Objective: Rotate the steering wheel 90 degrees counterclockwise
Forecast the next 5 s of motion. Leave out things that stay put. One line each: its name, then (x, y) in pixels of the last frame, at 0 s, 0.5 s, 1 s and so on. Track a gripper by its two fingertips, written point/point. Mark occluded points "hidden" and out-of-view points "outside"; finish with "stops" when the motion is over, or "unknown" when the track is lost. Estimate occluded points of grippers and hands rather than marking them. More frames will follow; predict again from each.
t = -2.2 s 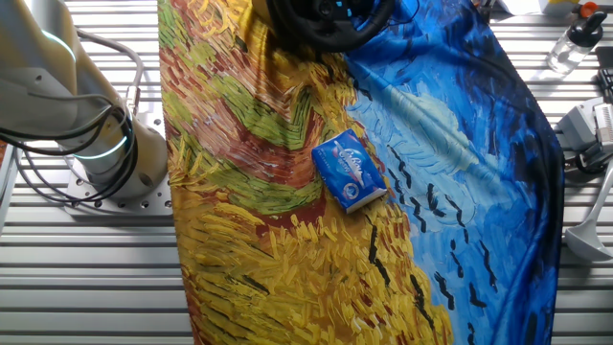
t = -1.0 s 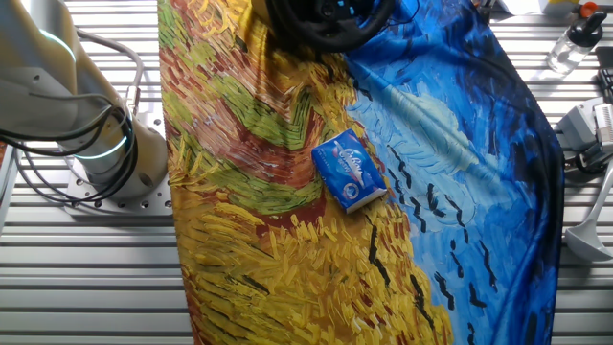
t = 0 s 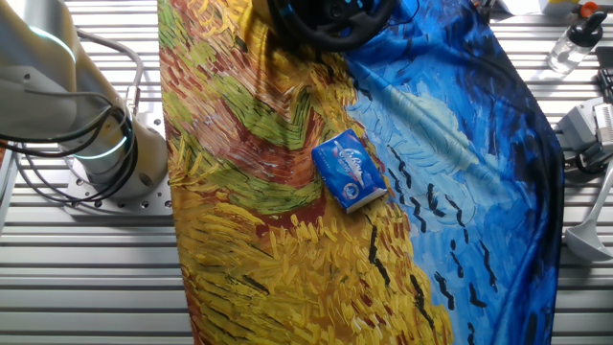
black robot gripper: outside outside outside outside outside outside outside outside (307, 22)/(325, 27) (313, 42)/(331, 48) (313, 54)/(329, 60)

